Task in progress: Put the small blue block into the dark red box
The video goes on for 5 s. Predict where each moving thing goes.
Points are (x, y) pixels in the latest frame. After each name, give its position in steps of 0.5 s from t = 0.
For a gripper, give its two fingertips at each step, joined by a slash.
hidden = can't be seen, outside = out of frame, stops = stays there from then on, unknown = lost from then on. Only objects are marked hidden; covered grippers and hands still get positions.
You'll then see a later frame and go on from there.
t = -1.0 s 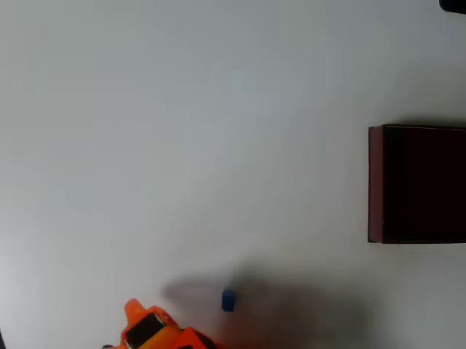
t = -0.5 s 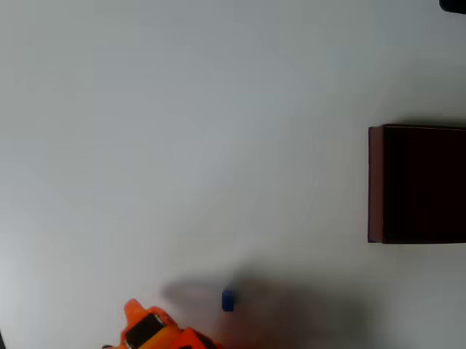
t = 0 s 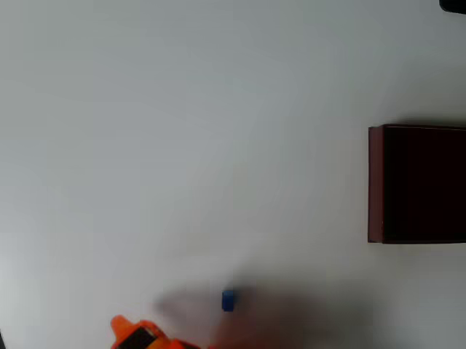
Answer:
gripper: (116, 322)/(116, 322) outside outside outside outside outside (107, 329)/(107, 329) (163, 286)/(163, 286) (203, 294)/(239, 297) (203, 287)/(238, 293) (203, 297)/(237, 295)

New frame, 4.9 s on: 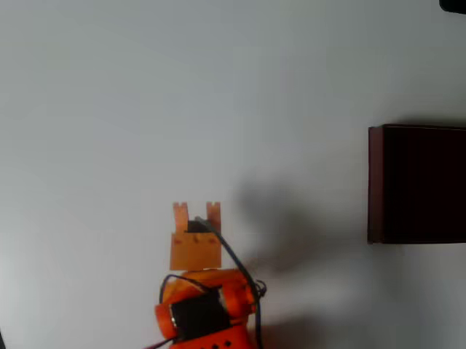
small blue block: hidden hidden hidden hidden hidden hidden hidden (371, 233) (389, 221) (419, 202) (449, 183)
gripper: (201, 293)/(236, 291) (207, 297)/(241, 297) (210, 299)/(244, 301) (211, 297)/(244, 299) (212, 300)/(241, 303) (212, 299)/(218, 300) (237, 245)/(243, 243) (329, 233)/(335, 231) (433, 224)/(439, 224) (442, 217)/(448, 216) (390, 206)/(414, 191)

